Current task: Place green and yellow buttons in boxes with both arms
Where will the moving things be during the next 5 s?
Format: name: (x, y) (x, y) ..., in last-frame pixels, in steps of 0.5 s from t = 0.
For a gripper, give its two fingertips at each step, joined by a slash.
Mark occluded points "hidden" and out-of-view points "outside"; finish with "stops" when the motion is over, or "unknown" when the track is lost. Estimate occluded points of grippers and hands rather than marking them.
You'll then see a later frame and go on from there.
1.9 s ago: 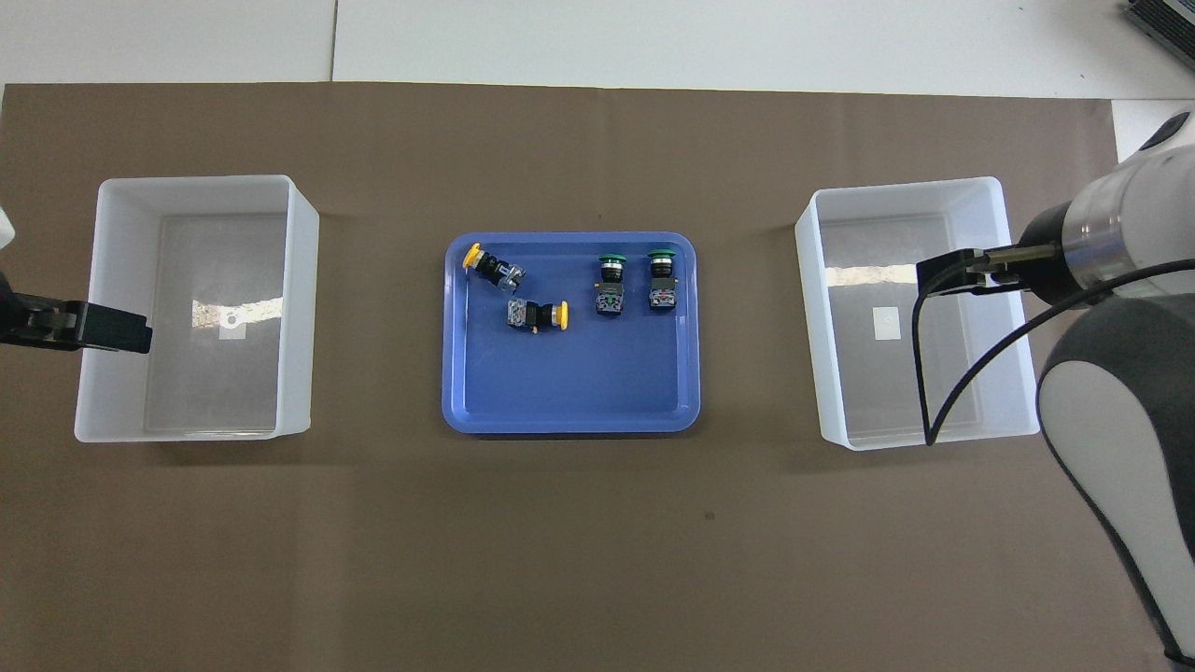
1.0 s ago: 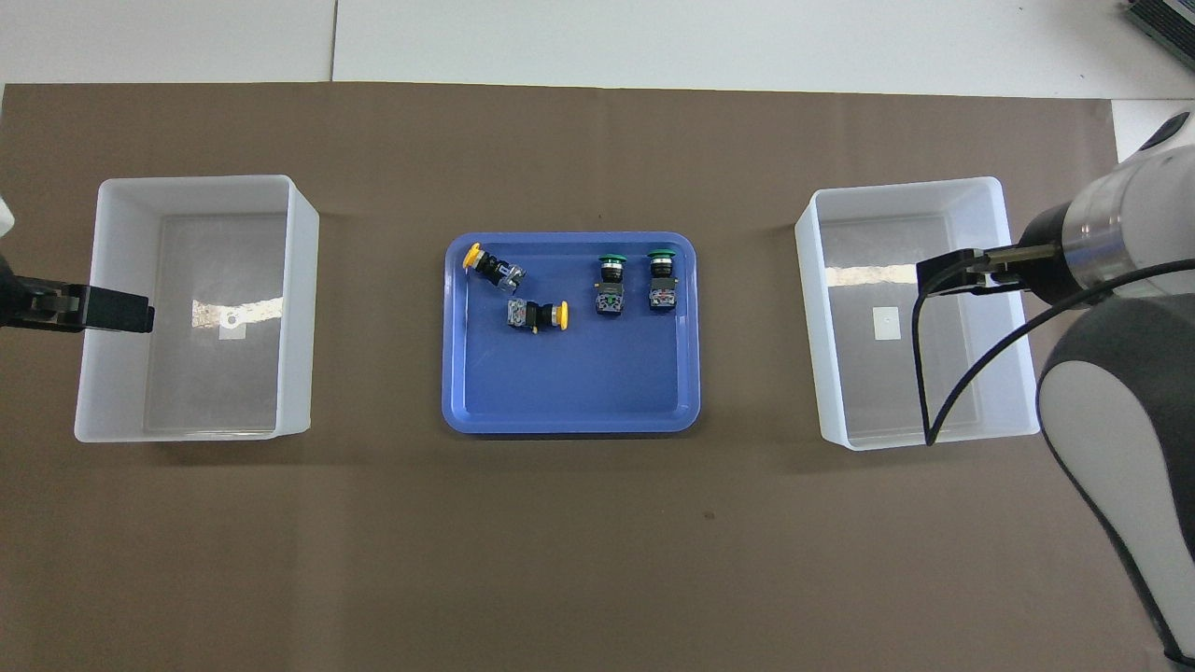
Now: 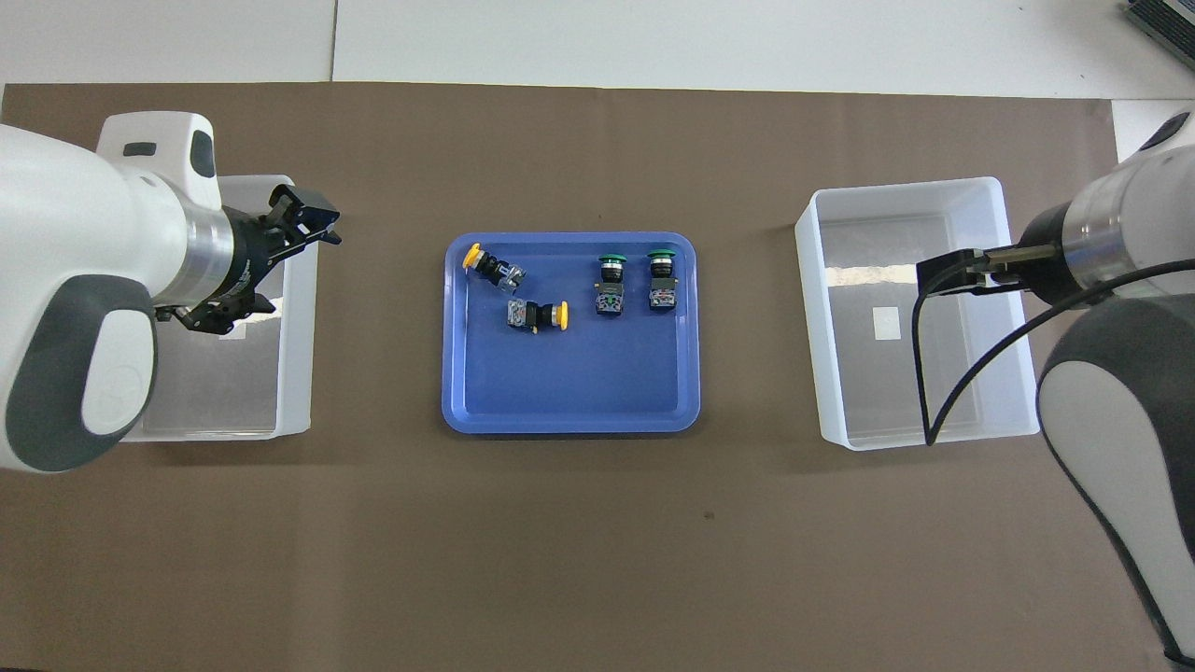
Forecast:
yellow push button: (493, 267) (493, 267) (493, 267) (493, 267) (495, 271) (492, 274) (458, 269) (224, 266) (186, 305) (218, 326) (228, 323)
robot's left gripper: (386, 211)/(346, 278) (468, 247)/(438, 310) (488, 246)/(459, 305) (497, 245)/(470, 299) (499, 262)/(481, 297) (495, 266)/(484, 286) (398, 260)/(380, 281) (236, 251)/(214, 268) (194, 293)/(172, 306) (213, 313)/(179, 330) (233, 272)/(169, 316)
robot's right gripper: (1024, 280)/(928, 286) (1024, 280)/(928, 286) (1024, 280)/(928, 286) (1024, 280)/(928, 286) (1024, 280)/(928, 286) (1024, 280)/(928, 286) (1024, 280)/(928, 286) (1024, 280)/(928, 286) (1026, 280)/(930, 285) (1037, 283)/(942, 287) (860, 285)/(777, 285)

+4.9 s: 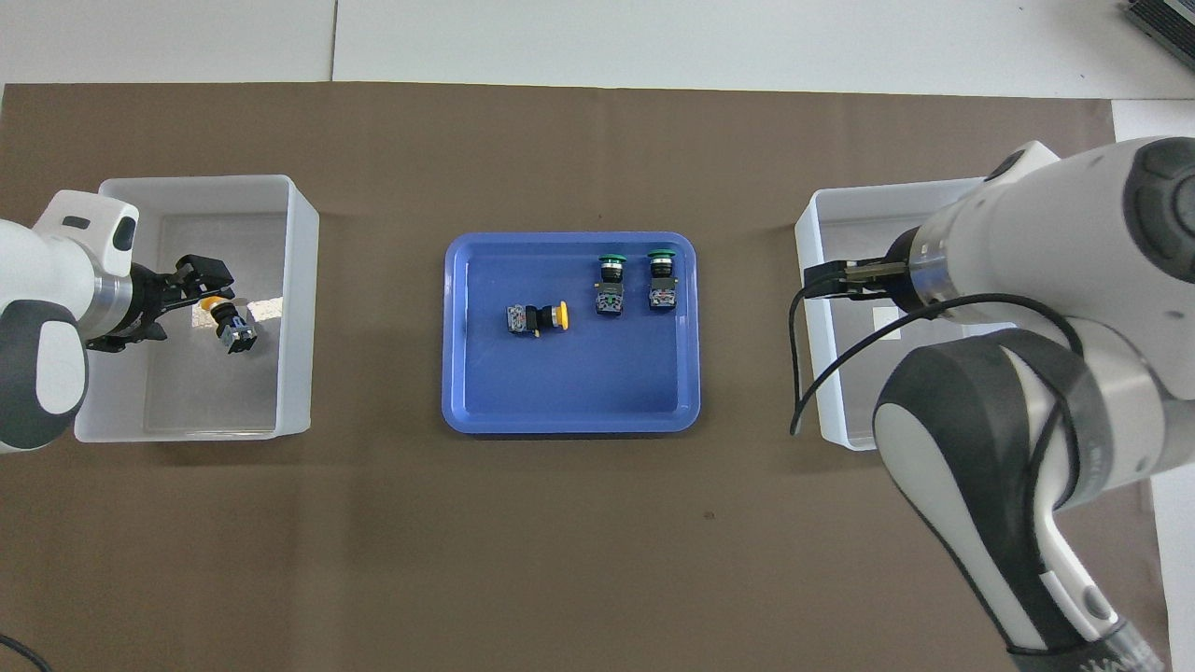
yellow push button: (538, 319) (538, 319) (538, 319) (538, 319) (538, 319) (538, 319) (538, 319) (540, 320) (454, 308) (306, 296) (219, 322)
green push button: (611, 284) (611, 284) hidden hidden hidden hidden (840, 251) (903, 241) (898, 230) (888, 233) hidden
robot's left gripper: (222, 291)/(160, 329) (322, 239)/(283, 307) (415, 236)/(421, 311) (427, 240)/(434, 312) (444, 237)/(453, 309) (474, 254)/(481, 323) (524, 287)/(525, 349) (534, 308)/(533, 338) (467, 294)/(458, 328) (298, 272)/(283, 306) (199, 303)/(178, 331)
robot's right gripper: (907, 285)/(820, 288) (716, 287)/(642, 281) (642, 290)/(577, 286) (626, 282)/(590, 281) (617, 287)/(590, 287) (688, 255)/(657, 254) (861, 252)/(828, 255) (922, 238)/(892, 244) (908, 230)/(880, 236) (920, 223)/(873, 233) (911, 208)/(848, 222)

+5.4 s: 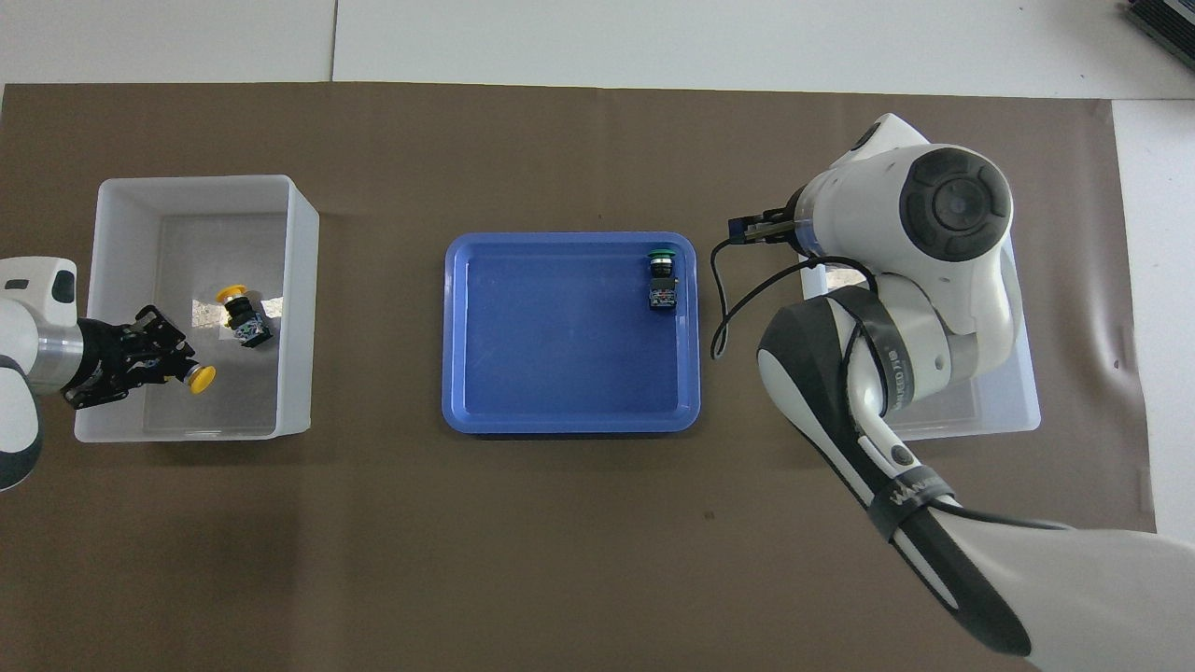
green push button: (661, 280) (661, 280) hidden hidden hidden (687, 259) (779, 233) (892, 227) (935, 239) (920, 232) (917, 237)
robot's left gripper: (182, 348)/(158, 372) (182, 316)/(128, 365) (171, 288)/(86, 320) (274, 315)/(181, 314) (203, 325)/(95, 311) (164, 326)/(53, 308) stops
robot's right gripper: (807, 221)/(740, 230) (696, 255)/(635, 260) (687, 270)/(631, 277) (683, 280)/(629, 287) (672, 287)/(634, 291) (709, 254)/(679, 255) (858, 232)/(824, 233) (953, 250)/(921, 254) (939, 246)/(911, 252) (946, 232)/(898, 243) (960, 220)/(888, 231)

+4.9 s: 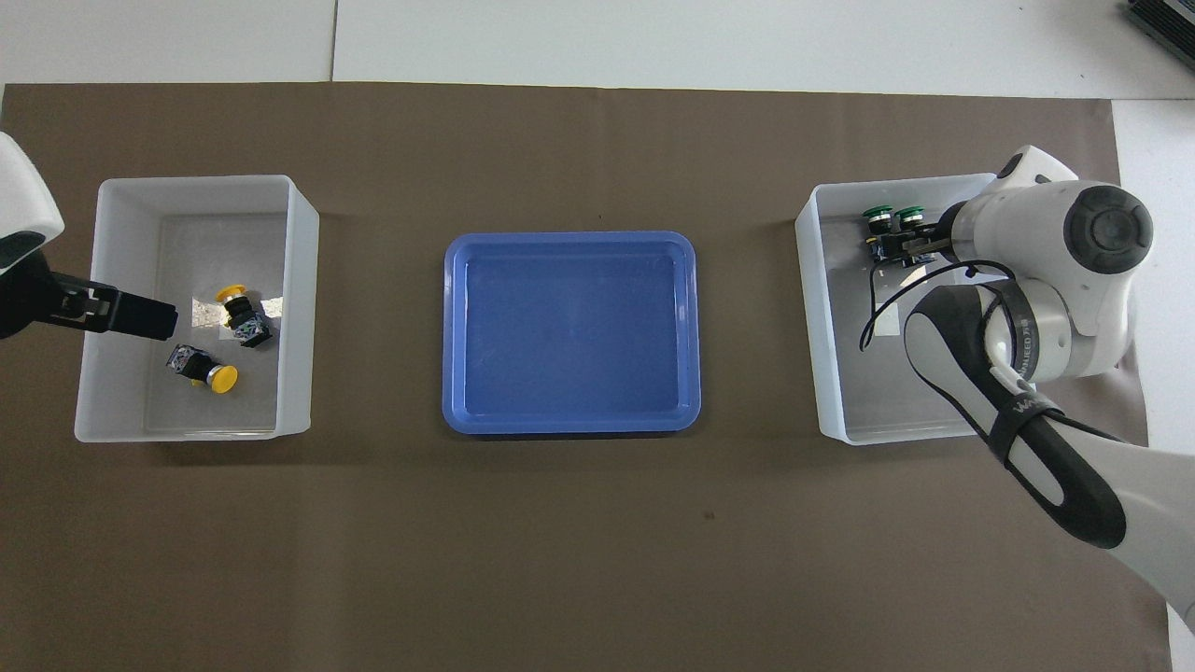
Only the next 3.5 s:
robot's right gripper: (962, 218)/(892, 231) (954, 254)/(870, 253) (1066, 305)/(965, 297) (1145, 301)/(1038, 291) (1123, 296)/(1020, 299) (1116, 302)/(1013, 306) (1114, 301)/(1011, 305) (1134, 304)/(1030, 305)

